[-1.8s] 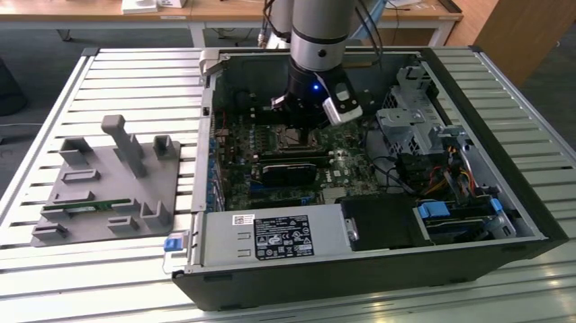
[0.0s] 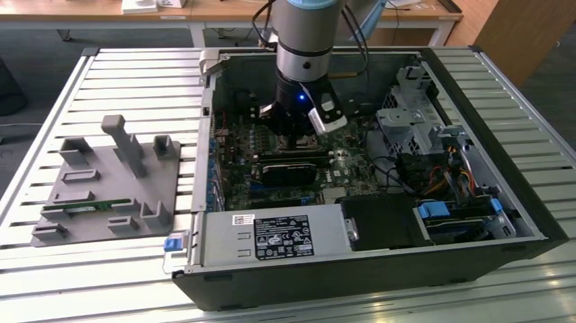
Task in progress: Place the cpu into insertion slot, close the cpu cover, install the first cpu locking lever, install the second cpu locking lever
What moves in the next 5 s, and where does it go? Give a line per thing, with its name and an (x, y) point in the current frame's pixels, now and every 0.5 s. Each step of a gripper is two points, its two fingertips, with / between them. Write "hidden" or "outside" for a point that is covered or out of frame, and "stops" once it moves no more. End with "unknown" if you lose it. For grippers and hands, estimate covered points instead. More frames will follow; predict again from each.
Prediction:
gripper: (292, 153)/(292, 153) (292, 153)/(291, 153) (289, 154)/(288, 154) (287, 154)/(287, 154) (286, 154)/(286, 154) (286, 156)/(285, 156) (284, 157)/(284, 157) (282, 156)/(282, 156) stops

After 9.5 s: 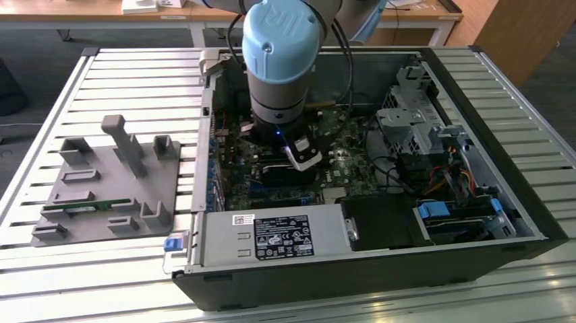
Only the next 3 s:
gripper: (277, 155)/(277, 155) (277, 156)/(277, 156) (277, 156)/(277, 156) (277, 153)/(277, 153) (277, 150)/(277, 150) (277, 146)/(277, 146) (277, 144)/(277, 144)

